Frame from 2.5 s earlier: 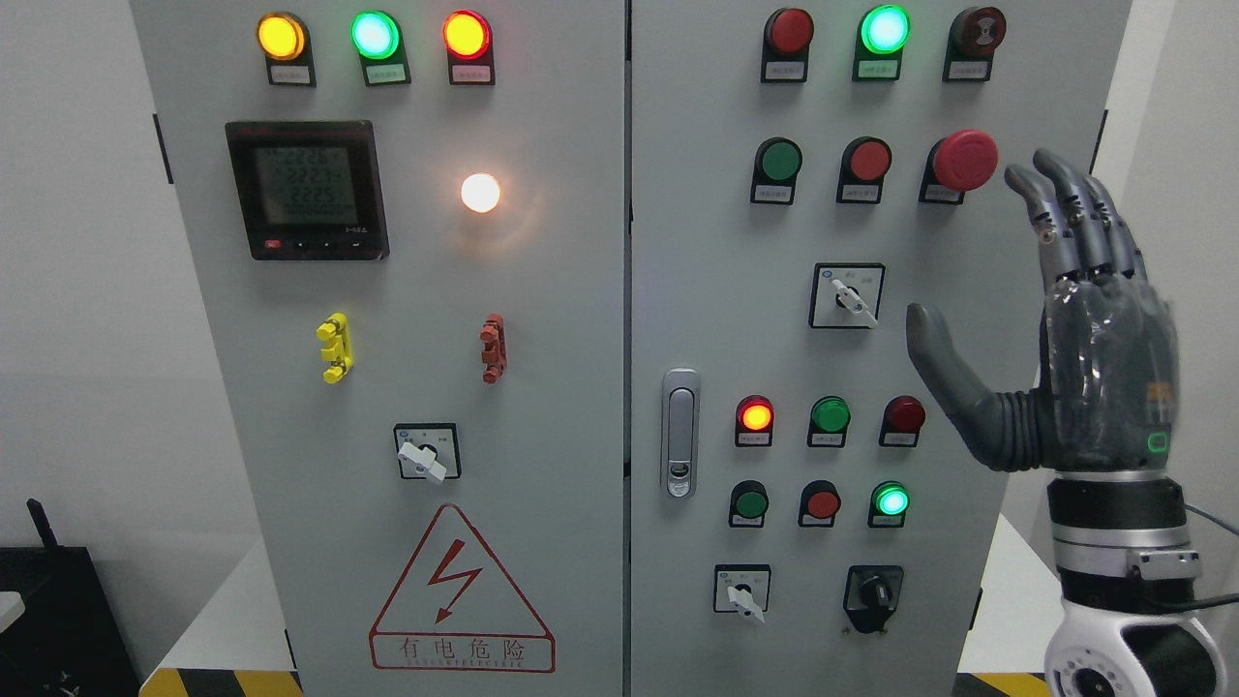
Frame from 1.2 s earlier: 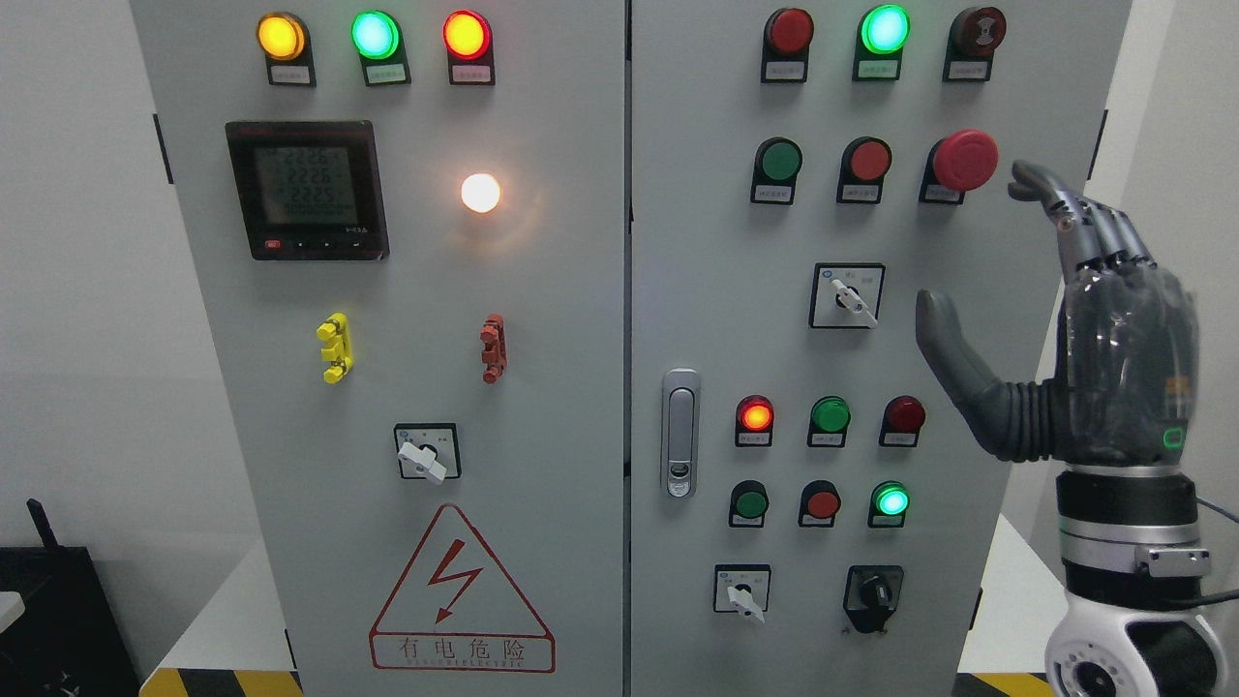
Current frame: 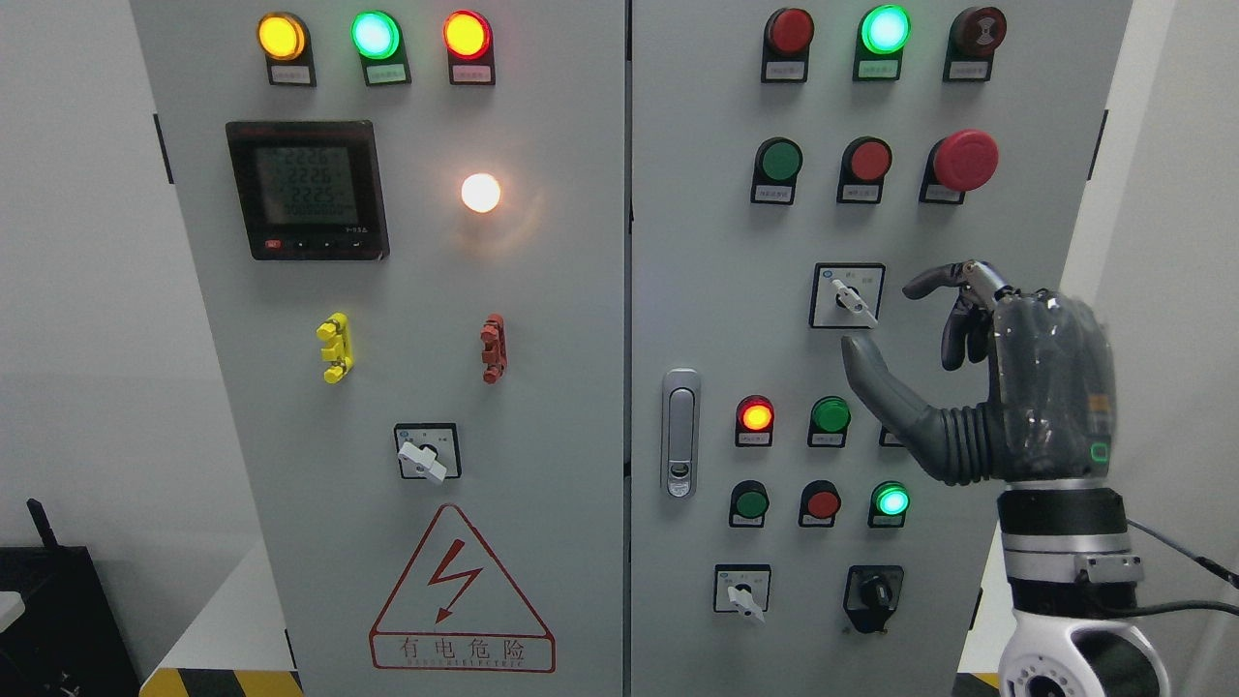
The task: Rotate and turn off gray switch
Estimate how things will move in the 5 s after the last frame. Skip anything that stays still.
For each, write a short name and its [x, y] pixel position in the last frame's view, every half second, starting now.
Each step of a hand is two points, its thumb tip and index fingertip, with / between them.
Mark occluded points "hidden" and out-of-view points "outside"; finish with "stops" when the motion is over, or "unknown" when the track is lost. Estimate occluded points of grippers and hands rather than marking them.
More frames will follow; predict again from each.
gray five-fingered robot hand: [852, 341]/[908, 292] [863, 335]/[918, 314] [841, 329]/[898, 312] [825, 323]/[886, 307] [821, 318]/[881, 304] [822, 316]/[881, 306] [827, 312]/[884, 306] [827, 309]/[883, 306] stops

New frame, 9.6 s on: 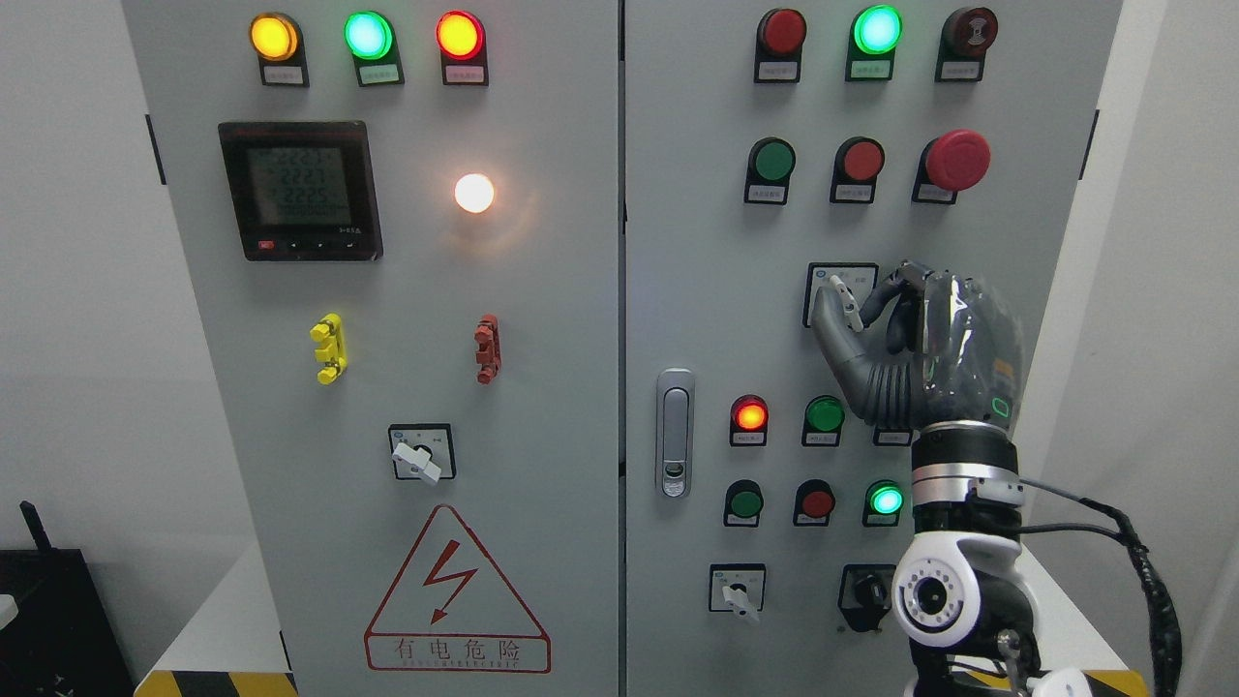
gray five-fingered robot hand: [823, 290]/[863, 318] [829, 290]/[867, 321] [833, 288]/[866, 323] [834, 286]/[867, 321] [831, 285]/[868, 319] [827, 287]/[871, 314] [836, 291]/[878, 307] [846, 296]/[884, 301] [862, 354]/[893, 307] [893, 400]/[935, 304] [918, 438]/[968, 302]

